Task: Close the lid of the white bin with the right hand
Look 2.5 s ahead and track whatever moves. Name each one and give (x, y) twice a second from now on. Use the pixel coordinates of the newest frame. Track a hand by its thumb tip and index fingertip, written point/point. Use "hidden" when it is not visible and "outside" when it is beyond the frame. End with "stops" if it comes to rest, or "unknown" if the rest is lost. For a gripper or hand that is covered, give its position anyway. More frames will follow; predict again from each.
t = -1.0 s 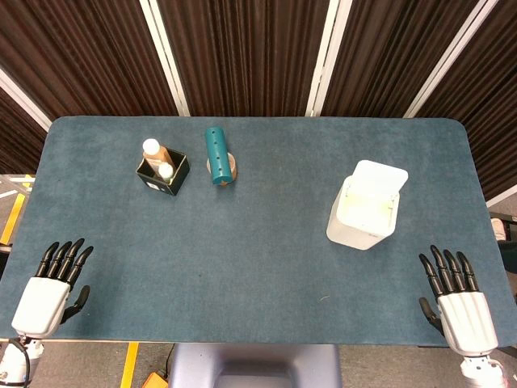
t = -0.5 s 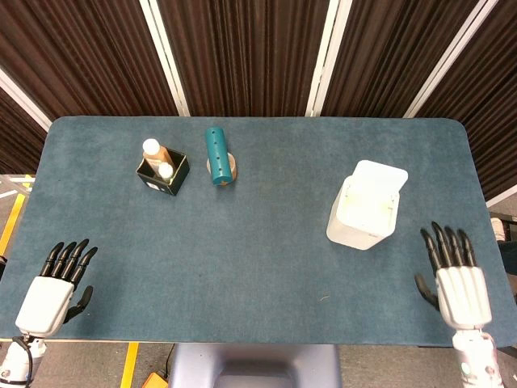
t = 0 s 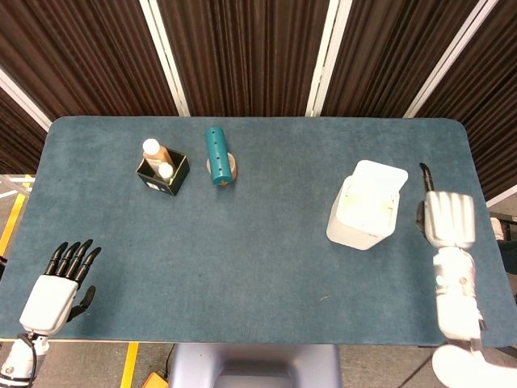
white bin lid: (378, 179) (378, 179) (376, 188) (371, 202) stops
right robot hand: (422, 203)/(422, 164) (384, 188)/(381, 157) (386, 205)/(380, 181) (386, 230)/(380, 207) (389, 248)/(380, 219) (398, 274)/(389, 233)

